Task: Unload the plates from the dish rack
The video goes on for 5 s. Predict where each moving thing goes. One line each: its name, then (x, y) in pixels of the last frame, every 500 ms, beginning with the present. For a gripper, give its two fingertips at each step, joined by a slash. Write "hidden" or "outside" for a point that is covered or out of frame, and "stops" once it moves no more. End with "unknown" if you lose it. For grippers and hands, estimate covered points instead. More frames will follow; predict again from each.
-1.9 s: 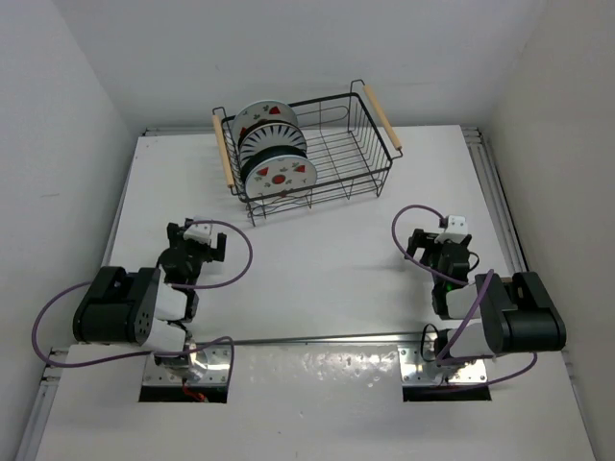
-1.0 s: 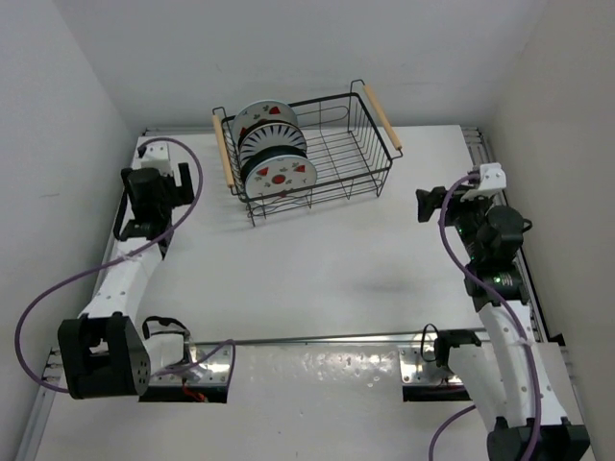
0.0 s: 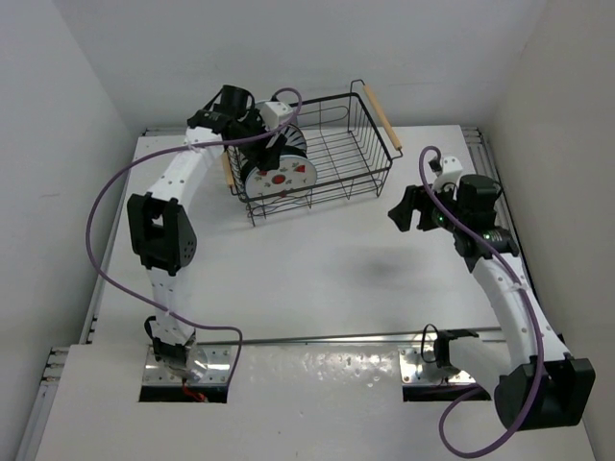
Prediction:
white watermelon-patterned plate: (281, 178) (281, 177) (281, 177) (281, 177) (283, 177) (286, 177) (285, 173) (282, 163) (259, 111) (172, 109) (143, 156)
robot's left gripper: (264, 150)/(278, 166) (275, 156)/(280, 162) (276, 158)/(280, 163) (277, 158)/(280, 163) (277, 160)/(280, 166) (280, 160)/(282, 163) (278, 156)/(280, 159) (273, 143)/(275, 146) (258, 90)/(262, 93) (102, 90)/(106, 90) (128, 168)/(131, 167)
robot's right gripper: (390, 211)/(415, 206) (385, 217)/(410, 211) (384, 221)/(409, 215) (384, 222)/(410, 216) (384, 222)/(410, 216) (384, 222)/(409, 216) (382, 223)/(407, 217) (381, 223)/(406, 217) (379, 227)/(404, 220) (373, 233)/(398, 226) (365, 237)/(389, 229)

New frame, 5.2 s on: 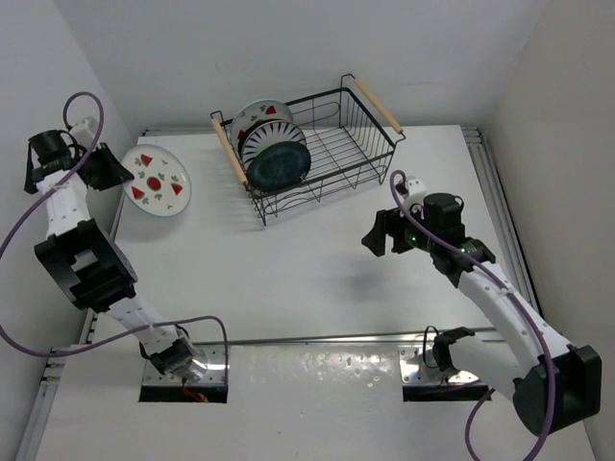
white watermelon-patterned plate: (157, 181) (167, 191) (171, 199) (171, 203) stops
robot's left gripper: (129, 176)/(132, 175) (146, 194)/(148, 193) (144, 205)/(150, 201) (145, 214)/(151, 208) (140, 214)/(152, 205) (129, 209)/(145, 199) (213, 85)/(234, 99) (268, 133)/(284, 146) (269, 147)/(282, 158) (271, 152)/(276, 156) (271, 152)/(275, 156)
robot's right gripper: (363, 239)/(386, 232) (356, 246)/(379, 238) (350, 253)/(372, 244) (349, 254)/(372, 244) (349, 252)/(372, 242) (349, 250)/(373, 240) (351, 247)/(376, 238) (356, 257)/(381, 249) stops

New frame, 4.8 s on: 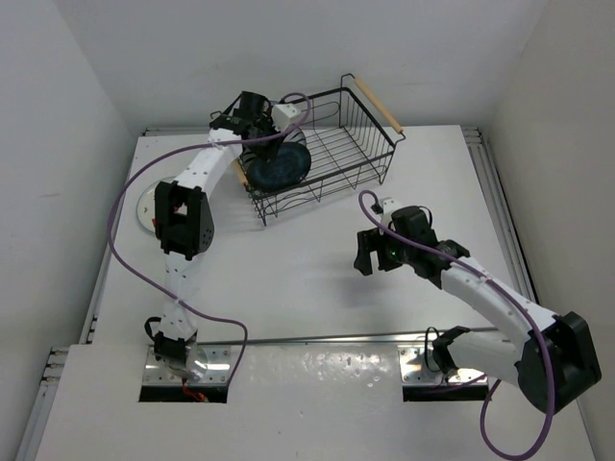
dark blue plate: (279, 166) (280, 166) (278, 150) (284, 139) (297, 134) (302, 194) (306, 255) (313, 263) (312, 265) (316, 271) (317, 277)
robot's left gripper: (271, 152)/(276, 156) (272, 151)/(275, 155) (268, 135)/(272, 139) (266, 120)/(270, 123) (282, 121)/(285, 125) (291, 218)/(293, 222) (298, 242)/(299, 245) (306, 247)/(307, 250) (306, 247)/(308, 250) (301, 235)/(311, 257) (288, 166)/(305, 195)
robot's right gripper: (355, 264)/(380, 255) (354, 259)/(379, 251) (354, 258)/(379, 249) (356, 253)/(381, 245) (358, 228)/(386, 216) (365, 230)/(393, 218) (356, 258)/(380, 251) (345, 268)/(360, 265) (342, 267)/(342, 267) (345, 276)/(345, 276) (347, 284)/(347, 284)

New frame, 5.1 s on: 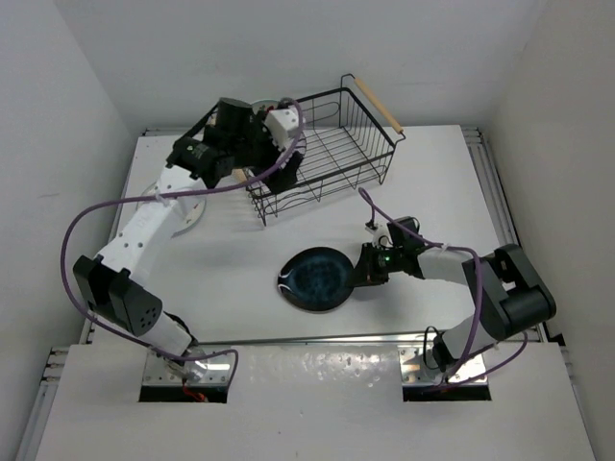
white plate with blue stripes: (274, 150) (274, 150) (274, 150) (274, 150) (274, 150) (274, 150) (275, 151) (274, 146) (271, 135) (246, 116) (172, 99)
robot's left gripper: (274, 152)/(295, 180) (245, 144)/(271, 167) (243, 131)/(270, 153) (249, 116)/(271, 131) (257, 128)/(272, 138) (261, 133)/(269, 138) (263, 135)/(268, 139) (264, 134)/(269, 138) (260, 117)/(263, 119) (242, 107)/(245, 108) (116, 81)/(120, 80)
robot's right gripper: (347, 285)/(348, 285) (350, 282)/(357, 284) (356, 270)/(375, 271) (371, 264)/(391, 262) (369, 273)/(387, 272) (368, 273)/(386, 271) (366, 271)/(384, 270) (366, 272)/(384, 270) (366, 270)/(384, 269) (367, 265)/(385, 264) (380, 250)/(401, 252)

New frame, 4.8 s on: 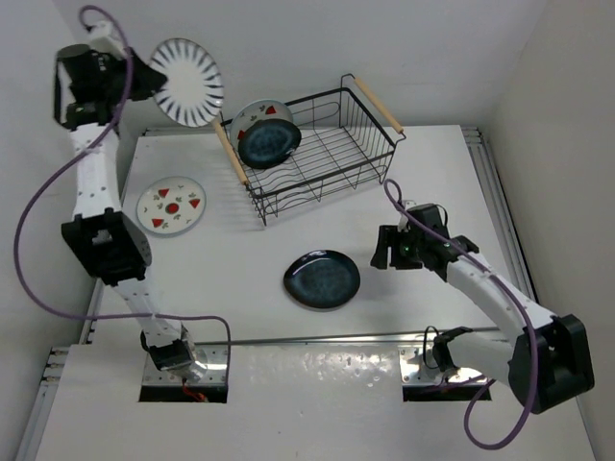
white plate with blue stripes: (186, 83) (151, 123) (129, 150) (145, 173) (162, 195) (166, 196) (168, 200) (168, 204) stops
robot's left gripper: (161, 77)/(165, 76) (107, 117)/(111, 116) (99, 141)/(103, 139) (119, 169)/(123, 167) (138, 188)/(141, 186) (143, 190)/(148, 187) (140, 202)/(149, 197) (138, 213)/(151, 206) (130, 215)/(149, 208) (134, 211)/(139, 210) (135, 206)/(141, 205)
robot's right gripper: (373, 262)/(392, 262) (389, 249)/(413, 252) (389, 262)/(420, 267) (387, 273)/(418, 278) (387, 273)/(419, 278) (388, 275)/(419, 280) (387, 276)/(419, 281) (387, 278)/(418, 283) (382, 274)/(414, 278) stops

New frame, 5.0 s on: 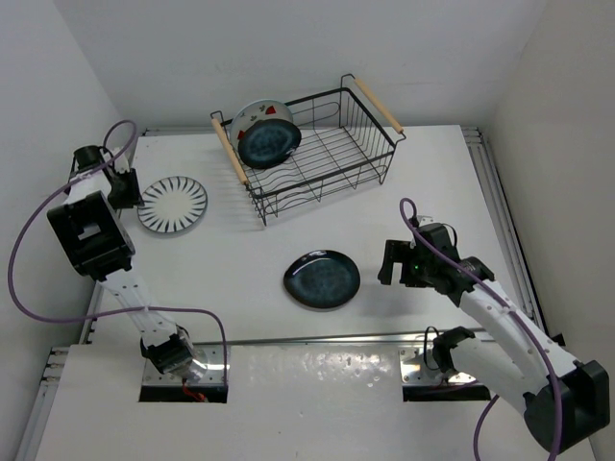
dark blue plate: (269, 143) (269, 143) (269, 143) (269, 143) (269, 143) (269, 143) (270, 145) (272, 146) (272, 142) (272, 135) (272, 123)
robot's left gripper: (133, 205)/(143, 203) (119, 161)/(139, 156) (223, 99)/(241, 108) (252, 111)/(272, 123) (250, 125)/(268, 135) (252, 129)/(262, 135) (254, 132)/(260, 136) (257, 134)/(262, 138) (257, 131)/(261, 134) (257, 127)/(260, 129) (252, 114)/(256, 115)
robot's right gripper: (380, 275)/(411, 277) (377, 271)/(408, 272) (368, 267)/(397, 264) (365, 279)/(393, 275) (356, 268)/(383, 264) (354, 267)/(381, 262) (353, 267)/(379, 262) (351, 263)/(378, 258) stops

